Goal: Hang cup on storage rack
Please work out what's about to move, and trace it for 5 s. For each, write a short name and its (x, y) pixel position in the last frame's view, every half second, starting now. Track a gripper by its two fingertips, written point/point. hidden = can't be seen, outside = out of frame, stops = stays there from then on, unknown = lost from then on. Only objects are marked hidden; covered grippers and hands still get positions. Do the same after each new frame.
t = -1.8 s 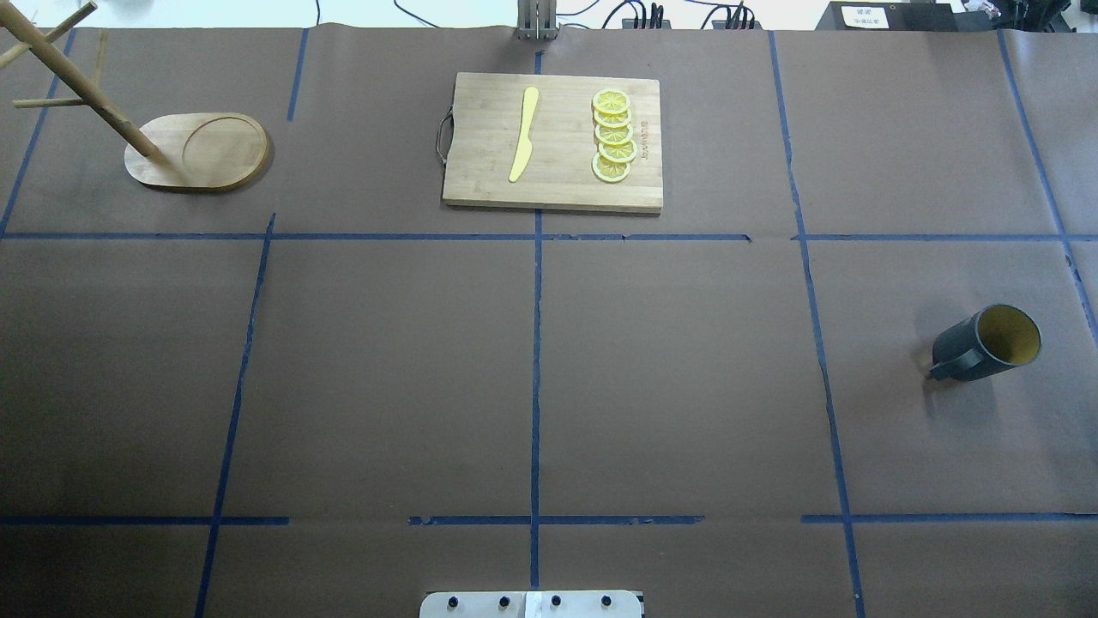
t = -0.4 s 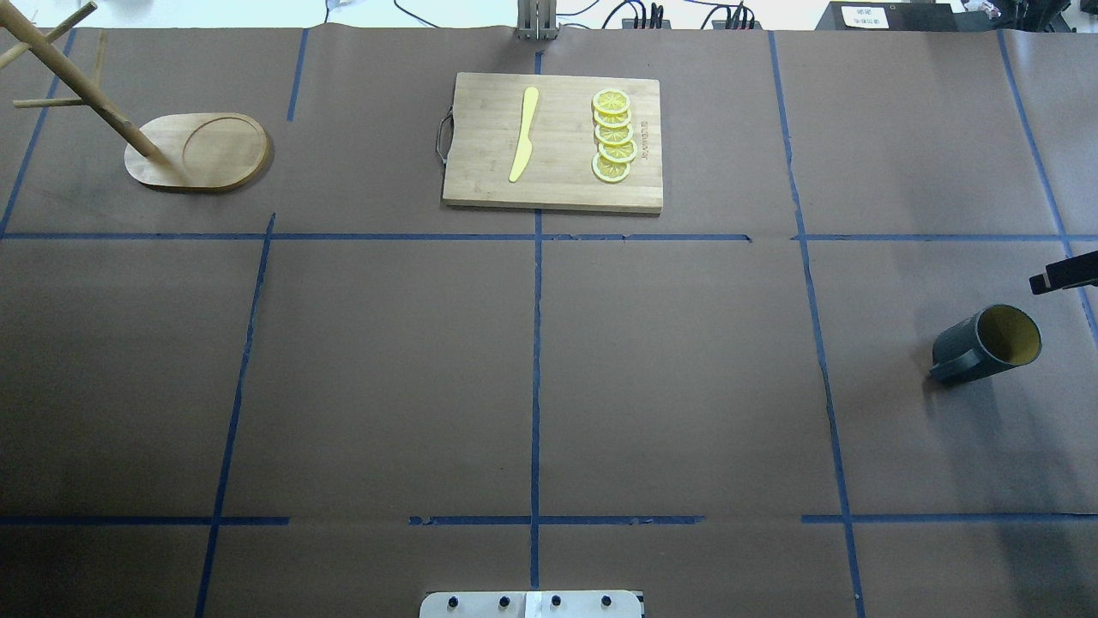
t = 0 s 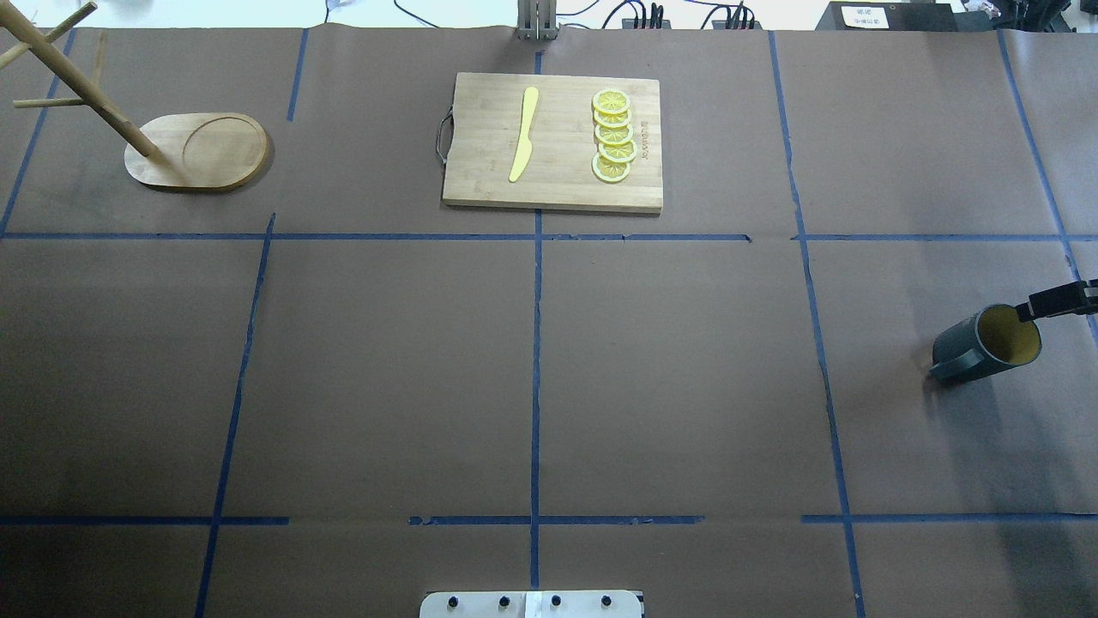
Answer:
dark teal mug: (986, 342) (986, 342) (986, 342) (904, 326) (795, 304) (686, 283) (621, 303) (559, 325) (525, 339) stops
robot's right gripper: (1022, 314)/(1083, 307) (1006, 339)/(1066, 330) (1001, 346)/(1037, 340) (1001, 335)/(1004, 334) (923, 284)/(926, 283) (729, 280)/(732, 280) (570, 314)/(573, 315) (547, 337)/(550, 337) (563, 341)/(566, 341) (535, 333)/(576, 334) (563, 263)/(636, 267)

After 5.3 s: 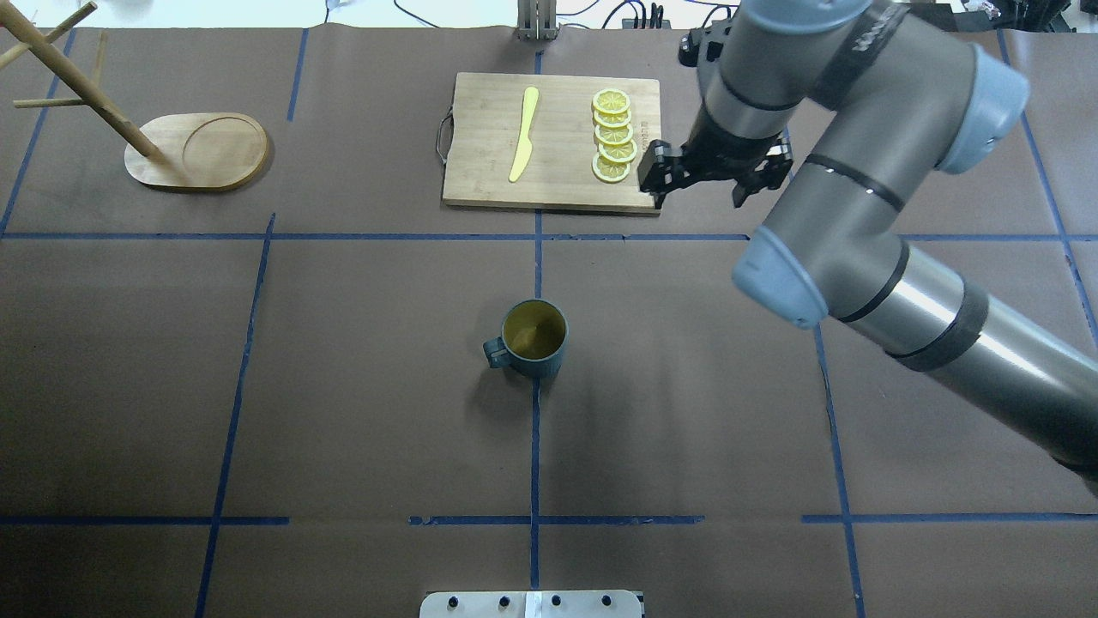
robot's left gripper: outside outside outside outside (61, 178)/(85, 225) (279, 222)/(287, 277) (404, 278)/(416, 340) (460, 329)/(480, 391) (486, 339)/(507, 398) (490, 335)/(511, 387) (496, 341)/(512, 373)
robot's right gripper: (665, 203)/(737, 201) (874, 173)/(941, 157) (1084, 205)/outside outside outside stops

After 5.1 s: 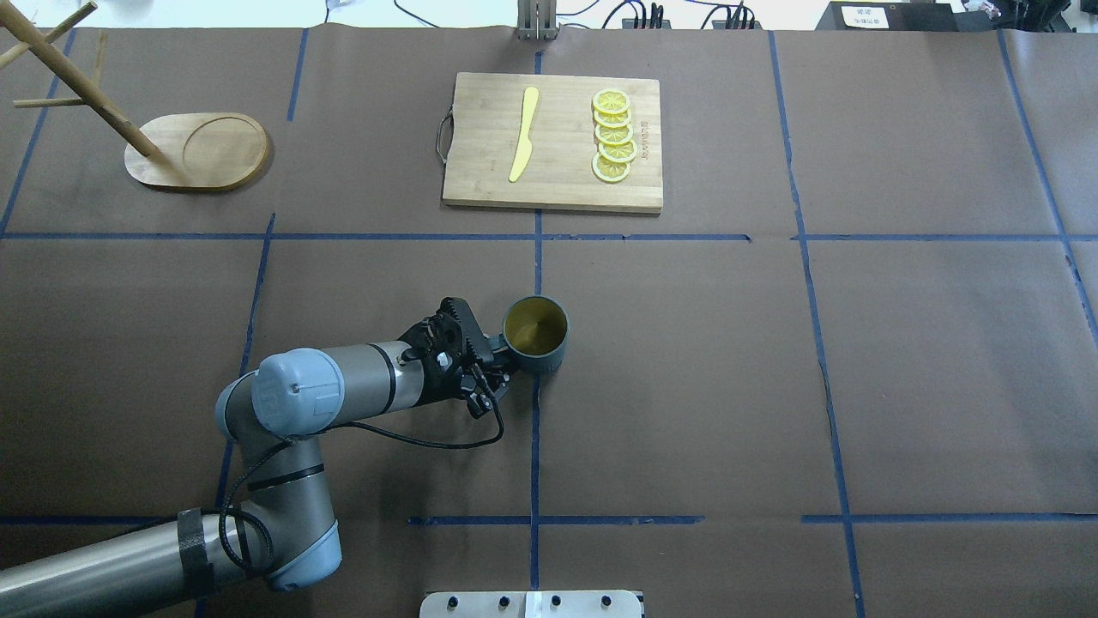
dark teal mug: (532, 335) (535, 320) (508, 245) (442, 145) (358, 48) (287, 21) (221, 13) (166, 8) (144, 12) (122, 16) (105, 24)
robot's left gripper: (498, 344)/(511, 370) (505, 345)/(512, 357) (501, 296)/(511, 304) (446, 182)/(456, 178) (371, 77)/(372, 60) outside outside outside (132, 4)/outside (121, 7)/outside (109, 22)/(92, 6)

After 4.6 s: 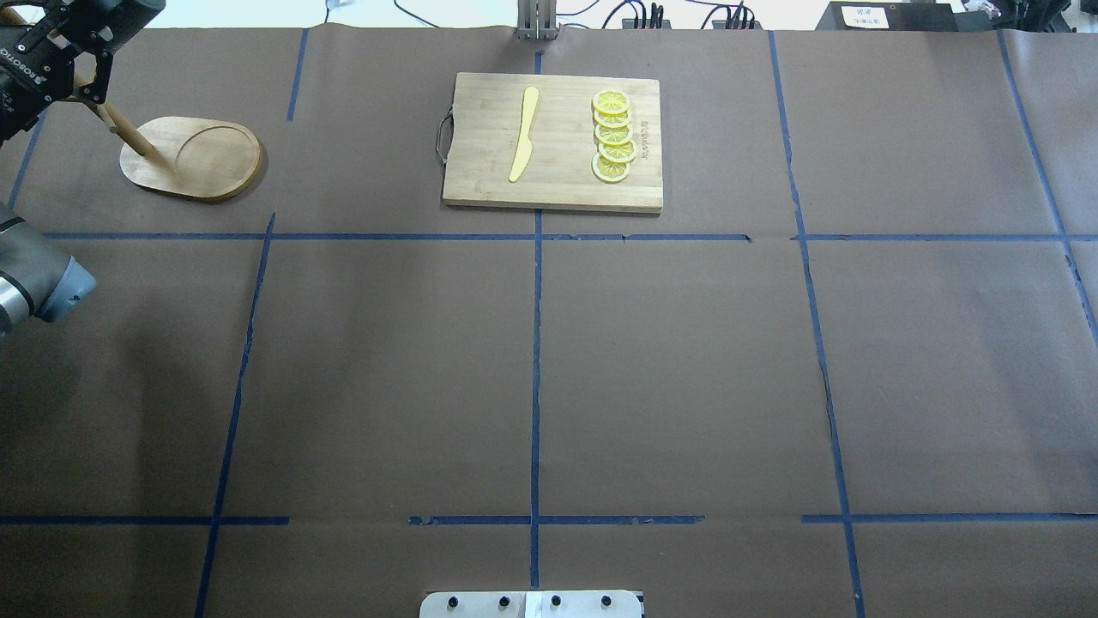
dark teal mug: (117, 17) (101, 26) (91, 34) stops
robot's left gripper: (120, 8)/outside (105, 27)/(88, 11) (100, 38)/(84, 22) (101, 43)/(85, 27) (102, 48)/(81, 28) (106, 80)/(41, 21) (61, 101)/outside (34, 143)/outside outside outside outside

